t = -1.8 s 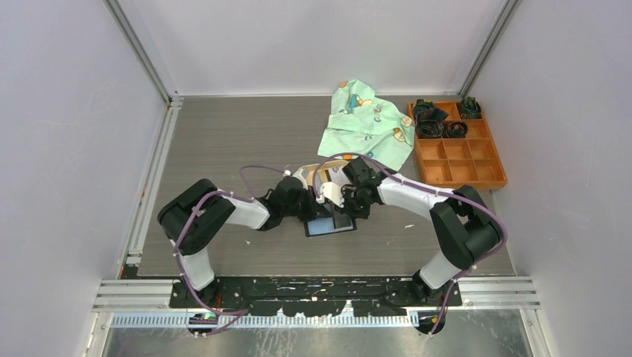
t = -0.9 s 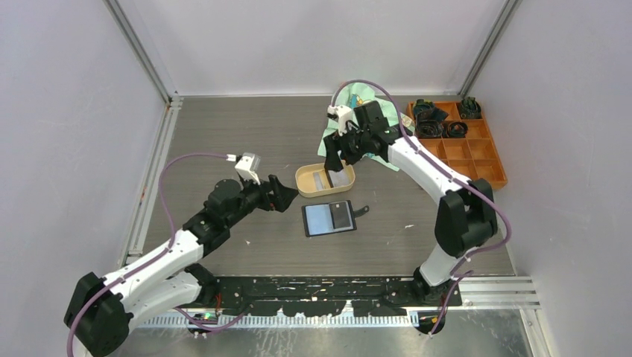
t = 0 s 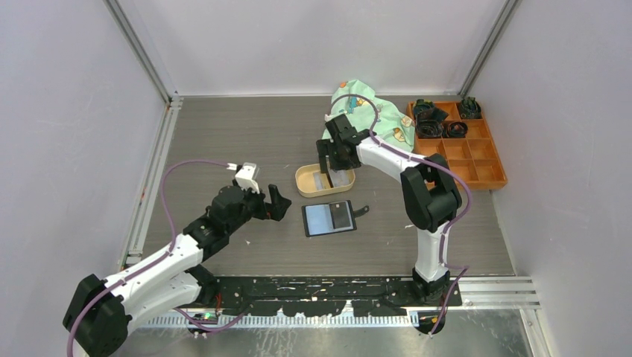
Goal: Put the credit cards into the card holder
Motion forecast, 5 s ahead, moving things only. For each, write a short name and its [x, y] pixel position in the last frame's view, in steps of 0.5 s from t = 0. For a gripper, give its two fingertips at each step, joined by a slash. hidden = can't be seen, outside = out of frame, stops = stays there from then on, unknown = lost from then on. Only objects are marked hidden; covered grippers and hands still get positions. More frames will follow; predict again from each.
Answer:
silver credit card with black stripe: [337, 178] [335, 179] [333, 180] [331, 180] [332, 179] [330, 177] [326, 177] [324, 177] stops
robot's left gripper: [266, 195]/[290, 200] [266, 198]/[290, 202] [267, 199]/[290, 203] [268, 200]/[291, 204] [271, 200]/[293, 203] [295, 195]/[310, 195] [309, 182]/[320, 180] [317, 177]/[325, 175] [323, 175]/[325, 174] [327, 171]/[328, 170] [322, 178]/[322, 178]
robot's right gripper: [325, 171]/[346, 168] [326, 177]/[348, 173] [320, 178]/[338, 175] [321, 179]/[336, 174] [323, 175]/[337, 173] [320, 171]/[333, 173] [317, 170]/[330, 172] [316, 167]/[327, 170] [316, 167]/[327, 170] [323, 160]/[335, 163] [331, 151]/[343, 154]

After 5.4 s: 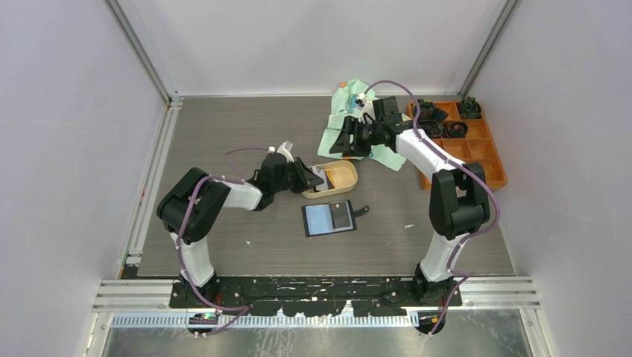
silver credit card with black stripe: [320, 178] [320, 179] [320, 179] [315, 177] [311, 176] [313, 179] [315, 182] [318, 185] [322, 188] [329, 201] [337, 215]
robot's left gripper: [321, 182]/[323, 181] [322, 181]/[325, 179] [320, 183]/[321, 183] [315, 175]/[316, 175] [307, 180]/[307, 179] [304, 182]/[304, 181] [311, 185]/[311, 185] [313, 186]/[313, 186] [307, 189]/[308, 189] [283, 204]/[291, 205] [284, 223]/[291, 221]
robot's right gripper: [331, 152]/[343, 154] [331, 152]/[342, 155] [330, 152]/[342, 155] [331, 161]/[338, 157] [327, 166]/[333, 164] [317, 162]/[323, 166] [314, 172]/[319, 173] [313, 174]/[314, 174] [318, 177]/[318, 177] [336, 208]/[336, 208] [336, 206]/[336, 206]

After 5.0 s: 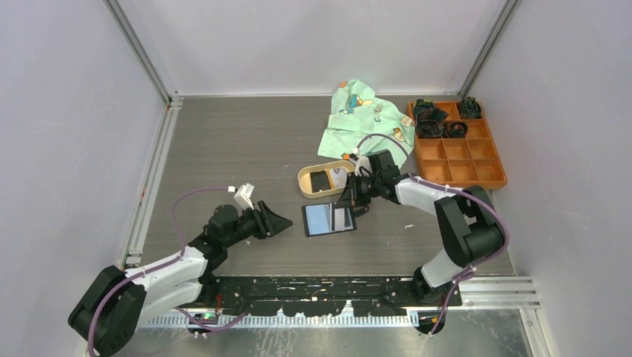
robot's left gripper: [284, 223]/[291, 222] [300, 227]/[304, 227] [308, 223]/[311, 223] [303, 228]/[305, 227] [303, 227]/[305, 227] [304, 227]/[306, 227] [302, 228]/[305, 228] [306, 220]/[310, 220] [309, 216]/[311, 215] stops
robot's right gripper: [336, 206]/[336, 206] [335, 205]/[335, 205] [337, 202]/[337, 202] [335, 202]/[335, 203] [332, 205]/[332, 205] [330, 209]/[330, 209] [326, 208]/[327, 208] stops

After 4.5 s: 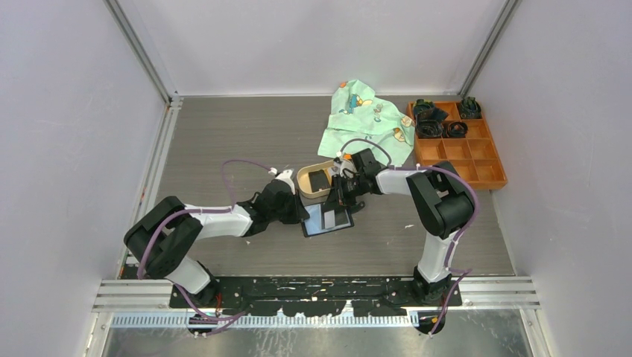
silver credit card with black stripe: [329, 217] [329, 217] [330, 215] [332, 210] [333, 205] [332, 203] [331, 204] [330, 205] [331, 205] [334, 209] [336, 212]
robot's left gripper: [307, 215]/[308, 215] [306, 214]/[308, 214] [306, 215]/[308, 215] [307, 215]/[309, 215] [309, 210]/[316, 210] [314, 211]/[323, 215] [327, 213]/[327, 213] [327, 211]/[328, 211] [323, 209]/[325, 211] [303, 216]/[310, 216] [297, 226]/[306, 225]
robot's right gripper: [323, 211]/[325, 211] [323, 211]/[326, 212] [324, 210]/[327, 211] [328, 208]/[329, 209] [332, 198]/[332, 198] [327, 199]/[327, 199] [325, 205]/[325, 204] [329, 201]/[330, 200] [330, 196]/[330, 196] [335, 204]/[335, 204] [334, 207]/[334, 207]

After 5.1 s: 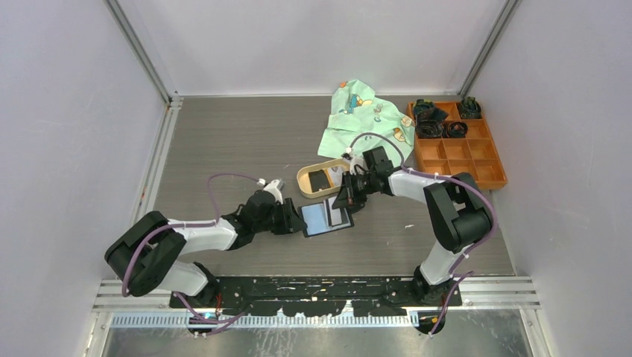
robot's left gripper: [297, 226]/[306, 225] [300, 225]/[306, 224] [301, 225]/[304, 224] [302, 225]/[304, 224] [303, 224]/[304, 224] [303, 224]/[304, 224] [303, 224]/[304, 224] [300, 226]/[303, 225] [327, 223]/[330, 223] [337, 218]/[338, 218] [334, 218]/[336, 218]

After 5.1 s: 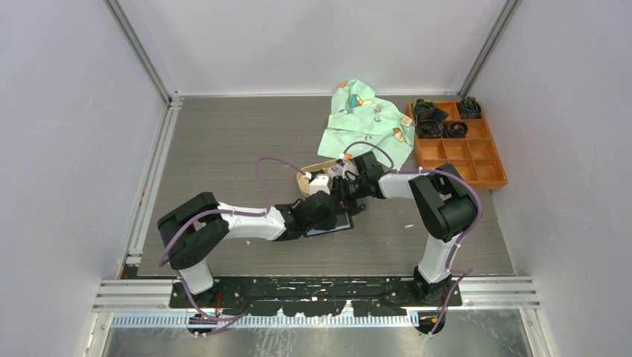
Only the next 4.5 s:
robot's left gripper: [333, 218]/[335, 218] [330, 215]/[332, 216] [324, 214]/[326, 214] [301, 215]/[306, 216] [297, 223]/[300, 223] [299, 223]/[302, 223] [302, 224]/[305, 224] [300, 223]/[304, 223] [298, 220]/[307, 220] [307, 221]/[314, 220]

